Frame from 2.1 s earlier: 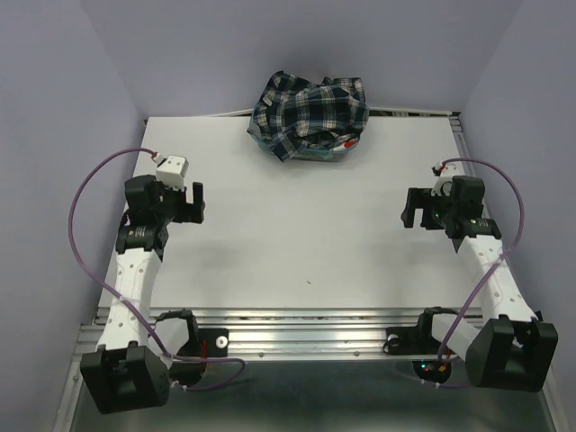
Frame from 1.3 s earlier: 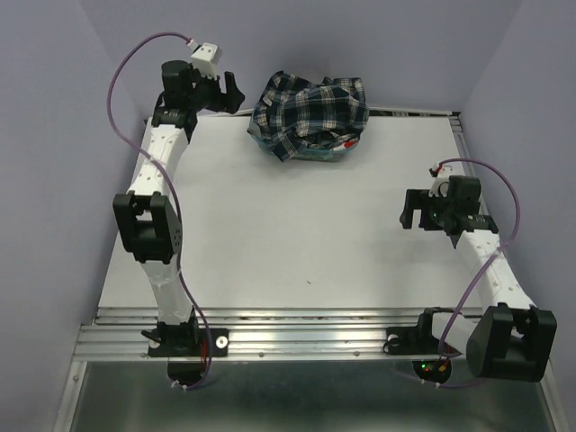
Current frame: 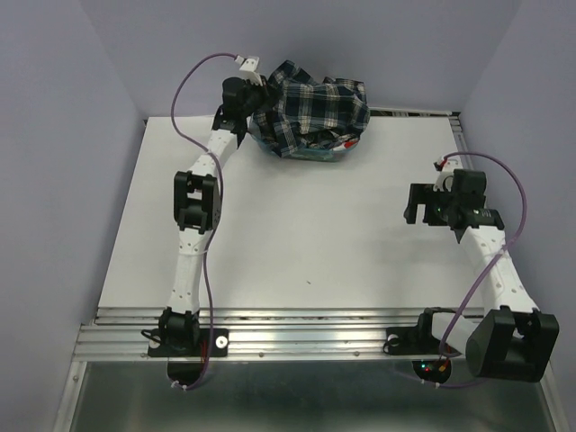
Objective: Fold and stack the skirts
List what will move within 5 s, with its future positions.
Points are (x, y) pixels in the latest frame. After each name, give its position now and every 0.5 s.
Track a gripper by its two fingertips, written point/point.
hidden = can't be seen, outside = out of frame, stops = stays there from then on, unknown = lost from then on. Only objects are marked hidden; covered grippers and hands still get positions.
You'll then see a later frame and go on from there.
navy plaid skirt: (309, 109) (309, 90) (311, 172) (313, 239) (313, 239) (313, 239) (313, 239) (320, 240) (331, 241) (358, 242) (358, 242)
robot's left gripper: (281, 92)/(281, 92) (300, 40)/(300, 40) (320, 92)/(320, 92) (332, 163)/(335, 166) (240, 156)/(257, 174) (208, 201)/(227, 220) (172, 190)/(197, 197) (171, 182)/(196, 189) (186, 159)/(209, 176) (247, 169)/(257, 191) (272, 168)/(272, 193)
robot's right gripper: (405, 213)/(435, 213) (412, 178)/(443, 175) (412, 157)/(444, 142) (399, 189)/(426, 178) (371, 178)/(390, 170) (314, 185)/(330, 174) (237, 244)/(254, 222) (254, 235)/(254, 235) (341, 200)/(342, 199) (381, 242)/(382, 241) (383, 239)/(384, 238)

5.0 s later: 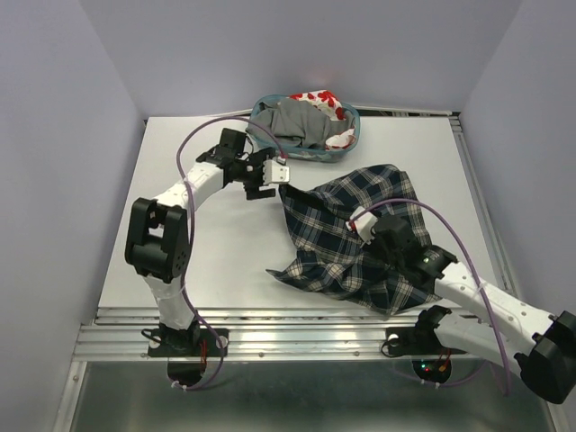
navy plaid skirt: (358, 242) (360, 242) (333, 212) (305, 198) (298, 221) (320, 189) (329, 190) (322, 148) (316, 190) (314, 257) (306, 296)
robot's left gripper: (272, 168)/(272, 193) (296, 184)/(292, 197) (264, 169)/(264, 169) (222, 147)/(222, 147) (221, 171)/(221, 171) (246, 128)/(246, 128) (224, 110)/(224, 110) (262, 134)/(262, 134) (223, 142)/(223, 142) (210, 220)/(210, 220) (223, 219)/(223, 219)
robot's right gripper: (383, 239)/(384, 238) (383, 239)/(383, 238) (369, 205)/(370, 204) (380, 153)/(381, 152) (368, 168)/(369, 167) (383, 129)/(384, 128) (392, 105)/(393, 104) (382, 103)/(383, 102) (402, 130)/(404, 129) (398, 225)/(399, 223) (365, 222)/(366, 221)

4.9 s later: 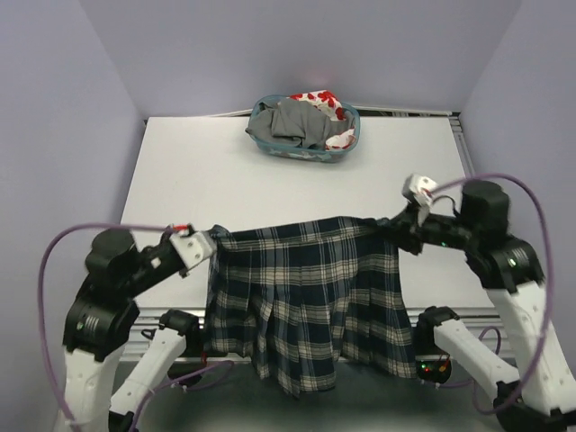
navy plaid skirt: (308, 300) (300, 279) (297, 274) (297, 274) (300, 266) (308, 257) (311, 253) (301, 253) (293, 261) (295, 276) (295, 274)
robot's left gripper: (217, 229)/(217, 229) (240, 210)/(240, 210) (225, 171)/(247, 186) (235, 227)/(238, 229) (257, 209)/(257, 209) (279, 195)/(282, 199) (261, 220)/(270, 227) (270, 207)/(271, 208) (271, 217)/(272, 217) (261, 219)/(269, 232) (236, 155)/(249, 168)
robot's right gripper: (377, 227)/(378, 226) (362, 219)/(362, 219) (367, 220)/(384, 208) (350, 232)/(353, 228) (359, 267)/(361, 263) (324, 254)/(325, 248) (361, 246)/(363, 241) (353, 276)/(354, 272) (339, 299)/(339, 295) (334, 221)/(339, 208) (343, 191)/(352, 185)

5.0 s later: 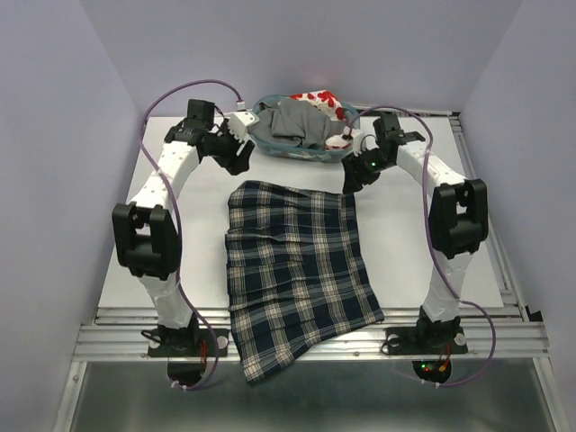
navy plaid skirt: (295, 274) (295, 274) (295, 275) (295, 271) (295, 226) (302, 219) (313, 244) (313, 260) stops
robot's left gripper: (236, 155)/(249, 168) (239, 176)/(252, 185) (249, 189)/(253, 191) (249, 176)/(249, 176) (248, 119)/(248, 119) (245, 138)/(245, 138) (254, 201)/(254, 201) (263, 256)/(263, 257) (261, 247)/(259, 275) (316, 240)/(316, 268) (354, 253)/(350, 276)
robot's right gripper: (343, 192)/(353, 185) (343, 197)/(355, 195) (340, 201)/(345, 200) (347, 196)/(347, 196) (352, 159)/(352, 159) (356, 159)/(356, 159) (368, 187)/(368, 187) (375, 268)/(373, 250) (372, 232)/(378, 203) (372, 216)/(383, 203) (395, 233)/(408, 225)

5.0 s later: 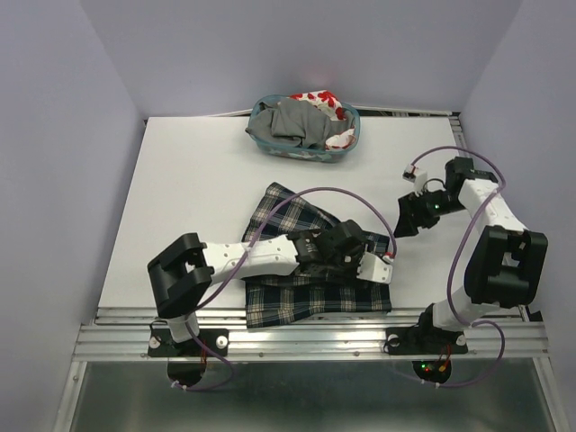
navy plaid skirt: (312, 262) (312, 261) (312, 260) (315, 257) (319, 254) (316, 258) (312, 262) (291, 239) (284, 234) stops
robot's left gripper: (356, 253)/(352, 274) (360, 260)/(356, 274) (361, 249)/(361, 249) (355, 195)/(355, 195) (361, 188)/(361, 188) (367, 243)/(367, 243) (359, 286)/(359, 286) (345, 229)/(345, 229) (333, 218)/(333, 218) (334, 225)/(334, 225) (338, 222)/(338, 222)
robot's right gripper: (394, 235)/(408, 227) (391, 254)/(403, 246) (388, 261)/(401, 254) (383, 245)/(397, 232) (380, 237)/(391, 230) (381, 236)/(386, 235) (384, 236)/(389, 235) (389, 217)/(397, 216) (378, 212)/(386, 216) (365, 213)/(373, 216) (357, 226)/(357, 226)

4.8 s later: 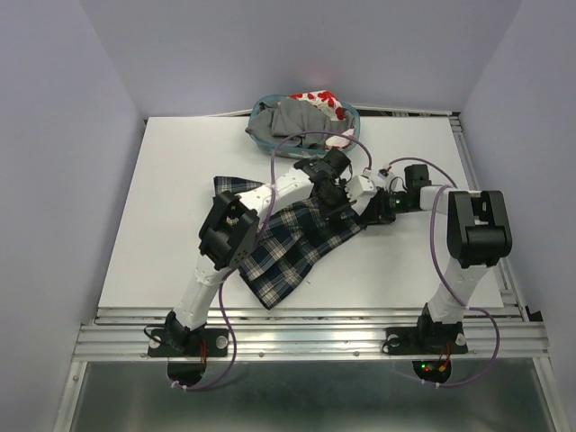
robot's left gripper: (338, 220)/(338, 220) (340, 227)/(340, 227) (348, 226)/(348, 226) (348, 241)/(348, 241) (352, 243)/(352, 243) (349, 240)/(351, 242) (293, 241)/(297, 248) (256, 262)/(260, 269) (271, 261)/(271, 261) (273, 286)/(273, 286) (275, 258)/(277, 273)
robot's right gripper: (357, 222)/(360, 223) (356, 227)/(356, 227) (356, 229)/(356, 229) (358, 228)/(360, 229) (365, 217)/(371, 219) (360, 233)/(362, 233) stops

